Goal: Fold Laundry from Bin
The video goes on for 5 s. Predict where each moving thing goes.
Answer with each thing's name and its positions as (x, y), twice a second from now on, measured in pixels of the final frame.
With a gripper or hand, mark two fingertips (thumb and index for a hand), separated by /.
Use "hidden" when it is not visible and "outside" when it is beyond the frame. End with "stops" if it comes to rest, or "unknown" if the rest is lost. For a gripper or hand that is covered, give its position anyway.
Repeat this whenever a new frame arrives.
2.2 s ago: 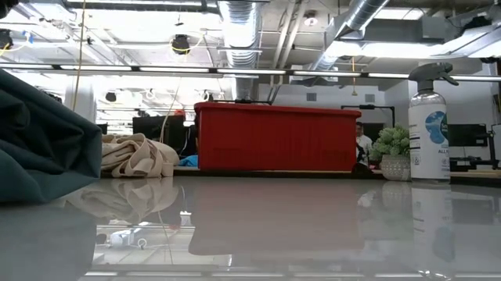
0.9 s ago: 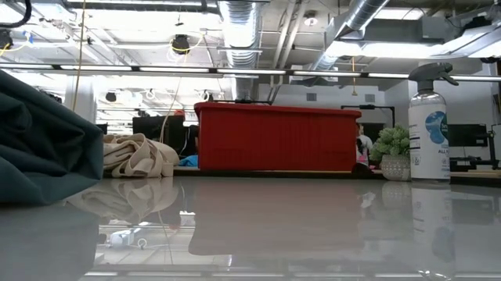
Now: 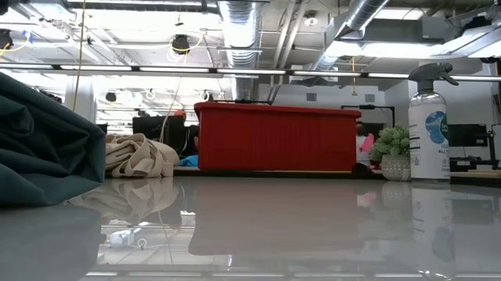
folded teal garment: (43, 145) (43, 145) (43, 153) stops
red plastic bin: (277, 137) (277, 137) (277, 137) (277, 137) (277, 137) (277, 137) (273, 137) (262, 137) stops
robot's left gripper: outside outside outside outside outside (238, 37)/(248, 31) (227, 112)/(236, 111) (200, 116)/(208, 118) (217, 49)/(225, 47) (205, 4)/outside (224, 38)/(231, 34)
robot's right gripper: outside outside outside outside outside outside (340, 34)/(342, 34) (327, 68)/(328, 68) (335, 58)/(336, 58) (332, 56)/(334, 56) (337, 58)/(339, 58)

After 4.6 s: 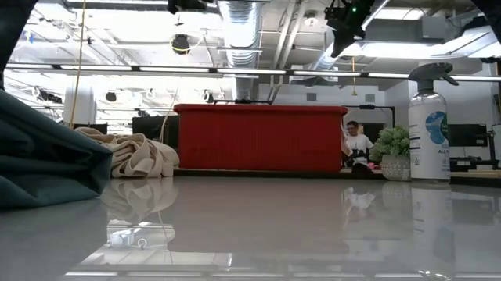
hand on the right: outside outside outside outside outside outside (351, 3)/(368, 8) (353, 11)/(382, 20) (273, 29)/(318, 55) (274, 94)/(325, 109) (319, 121)/(324, 147)
robot's left gripper: (208, 4)/outside (225, 47)/(233, 43) (231, 88)/(240, 90) (238, 64)/(247, 63) (241, 59)/(250, 57) (241, 30)/(248, 22) (231, 31)/(240, 23) (226, 35)/(235, 30) (226, 39)/(235, 34) stops
robot's right gripper: (333, 56)/(334, 56) (337, 58)/(339, 58) (335, 61)/(337, 61) (321, 51)/(322, 52) (308, 33)/(309, 33) (284, 43)/(286, 43) (265, 107)/(267, 107) (250, 122)/(252, 122) (244, 95)/(253, 95) (244, 141)/(255, 141) (255, 152)/(260, 153)

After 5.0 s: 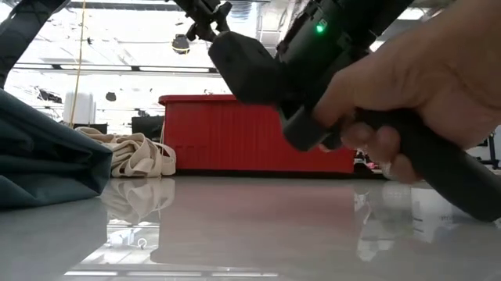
red plastic bin: (259, 133) (259, 133) (259, 133) (259, 133) (259, 133) (264, 135) (266, 136) (268, 138) stops
khaki shorts with black waistband: hidden hidden (335, 16) (307, 5) (203, 125) (188, 142) (188, 142) (188, 142) (188, 142) (189, 143) (187, 134)
robot's left gripper: (225, 41)/(234, 36) (225, 41)/(234, 36) (221, 35)/(231, 32) outside outside outside outside outside (123, 11)/outside (148, 62)/(126, 66) (184, 68)/(184, 69)
robot's right gripper: (255, 152)/(260, 153) (261, 89)/(261, 89) outside outside (293, 1)/(291, 17) (278, 123)/(280, 124) (287, 83)/(290, 81) outside outside outside outside

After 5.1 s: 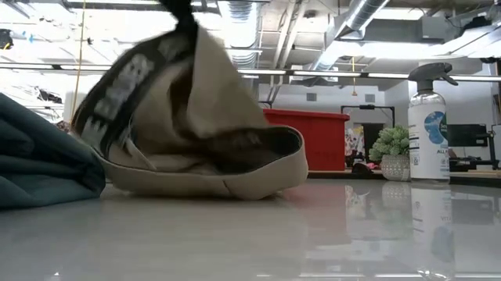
khaki shorts with black waistband: (186, 131) (203, 103) (233, 90) (245, 92) (256, 86) (260, 82) (261, 82) (262, 89) stops
robot's left gripper: (200, 43)/(200, 43) outside outside outside outside outside outside outside outside outside outside
robot's right gripper: outside outside outside outside outside outside (236, 16)/(243, 13) outside outside outside outside

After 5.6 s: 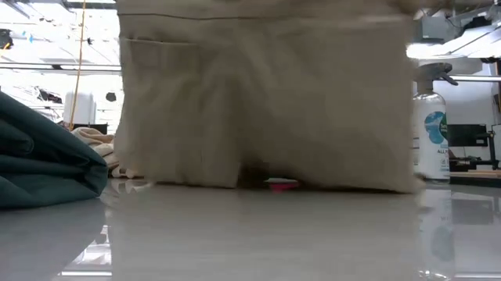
khaki shorts with black waistband: (266, 92) (286, 98) (268, 154) (254, 199) (254, 199) (254, 199) (255, 198) (263, 190) (270, 181) stops
robot's left gripper: outside outside outside (222, 10)/outside (211, 63)/(216, 28) (221, 79)/(230, 53) (224, 84)/(234, 60) (224, 87)/(235, 66) (217, 118)/(229, 101) (218, 176)/(232, 163) (222, 191)/(238, 178)
robot's right gripper: outside outside outside (337, 36)/(351, 37) (317, 118)/(312, 123) (303, 153)/(302, 156) (296, 176)/(296, 176) (274, 110)/(274, 110) (312, 139)/(312, 132) (307, 144)/(310, 146) (309, 166)/(307, 165)

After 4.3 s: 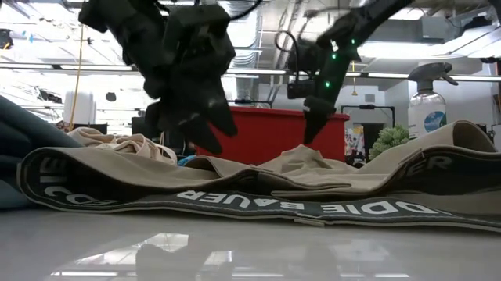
robot's left gripper: (221, 150)/(234, 134) (221, 191)/(236, 178) (223, 190)/(238, 179) (218, 193)/(232, 183) (245, 84)/(257, 64) (233, 67)/(241, 45) (238, 117)/(248, 96) (238, 117)/(250, 95) (235, 113)/(246, 88) (234, 113)/(246, 88) (233, 59)/(237, 23)
robot's right gripper: (304, 142)/(306, 140) (310, 155)/(311, 156) (274, 162)/(278, 159) (260, 110)/(265, 110) (319, 114)/(322, 119) (443, 32)/(429, 54) outside (499, 169)/(460, 162) (414, 156)/(408, 151) outside (460, 55)/(415, 68)

